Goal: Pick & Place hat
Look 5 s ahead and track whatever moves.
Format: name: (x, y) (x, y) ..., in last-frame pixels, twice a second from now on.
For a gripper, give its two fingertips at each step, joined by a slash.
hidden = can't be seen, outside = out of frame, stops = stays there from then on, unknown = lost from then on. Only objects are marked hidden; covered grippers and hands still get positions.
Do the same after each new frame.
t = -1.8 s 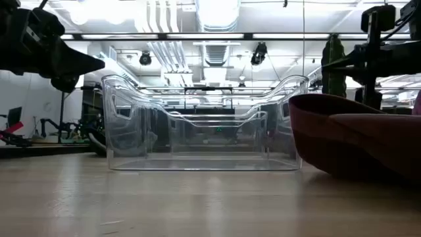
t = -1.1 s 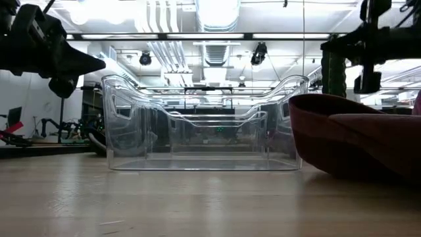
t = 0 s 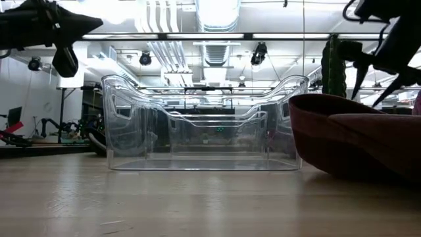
maroon cap: hidden hidden hidden hidden (290, 123) (277, 86) (251, 58) (206, 46) (196, 33) (210, 47) (218, 85)
robot's left gripper: (99, 25)/(99, 25) (99, 24)/(99, 24) (99, 24)/(99, 24) (99, 24)/(99, 24) (99, 24)/(99, 24) (99, 25)/(99, 25) (101, 37)/(101, 37) (101, 30)/(99, 16) (101, 21)/(98, 5) stops
robot's right gripper: (352, 101)/(369, 108) (348, 123)/(364, 130) (341, 136)/(353, 142) (343, 138)/(344, 139) (324, 108)/(325, 109) (319, 72)/(320, 72) (279, 45)/(280, 46) (232, 54)/(232, 54) (207, 28)/(207, 28) (208, 41)/(208, 41) (201, 71)/(201, 71)

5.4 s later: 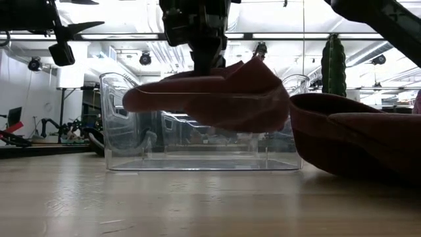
maroon cap: (214, 98) (212, 110) (205, 138) stops
maroon cap: (365, 140) (365, 140) (365, 140) (365, 140) (365, 140) (365, 140) (365, 140) (365, 140) (364, 140) (365, 144) (373, 135)
robot's left gripper: (102, 23)/(99, 7) (102, 23)/(99, 7) (102, 23)/(99, 7) (102, 24)/(99, 8) (102, 23)/(99, 7) (103, 13)/outside (105, 15)/outside (105, 16)/outside stops
robot's right gripper: (198, 84)/(198, 84) (196, 77)/(199, 88) (195, 30)/(205, 52) outside/(233, 19) outside outside outside outside outside outside outside

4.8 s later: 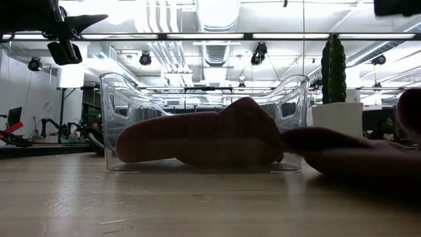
maroon cap: (370, 151) (365, 102) (306, 27) (222, 9) (187, 7) (182, 3) (183, 2) (183, 1) (183, 0) (184, 0) hidden
robot's left gripper: (107, 18)/(103, 1) (106, 18)/(102, 0) (106, 18)/(102, 0) (106, 8)/outside (118, 7)/outside outside outside outside outside outside outside
robot's right gripper: outside outside outside outside (212, 0)/(212, 0) outside outside outside outside outside outside

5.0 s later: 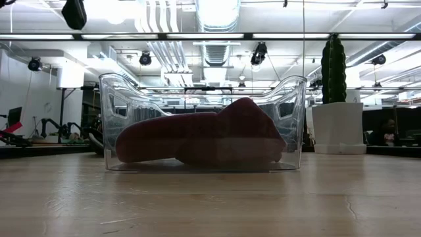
maroon cap: hidden hidden (168, 12) (214, 39) (214, 81) (205, 99) stops
robot's left gripper: outside outside (104, 28)/(104, 28) (143, 52)/(143, 51) (150, 86)/(151, 84) (150, 78)/(152, 68) (152, 4)/outside outside stops
robot's right gripper: outside (264, 21)/(273, 27) (264, 12)/(264, 12) (261, 7)/(261, 7) (256, 5)/(256, 5) (252, 3)/(252, 3) (279, 4)/(284, 7) (381, 29)/(411, 34) outside outside outside

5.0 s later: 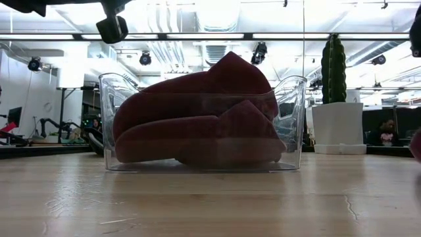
maroon cap: (418, 145) (400, 102) (355, 43) (265, 14) (235, 8) (207, 9) (207, 10) (220, 9) (219, 11) (214, 14) (212, 18)
robot's left gripper: outside outside outside outside outside outside outside outside outside (151, 10)/(151, 9) (147, 6)/(148, 5)

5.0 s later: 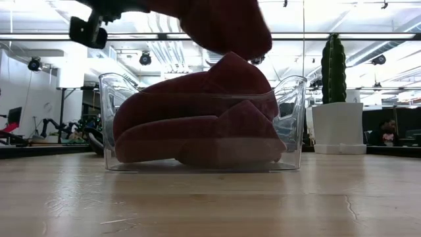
maroon cap: (202, 99) (202, 102) (204, 117) stops
maroon cap: (212, 18) (207, 40) (216, 70) (214, 73) (206, 84) (205, 88) stops
black cap: (117, 140) (117, 140) (117, 140) (117, 140) (117, 140) (117, 140) (117, 140) (117, 140) (117, 140) (118, 136) (118, 132)
robot's left gripper: (147, 6)/(148, 5) (146, 27)/(146, 26) (152, 64)/(153, 61) (151, 77)/(156, 69) (137, 71)/(149, 52) (117, 62)/(128, 47) (104, 77)/(116, 67) (92, 120)/(106, 111) (90, 136)/(102, 126) (89, 144)/(100, 134) (100, 137)/(101, 135)

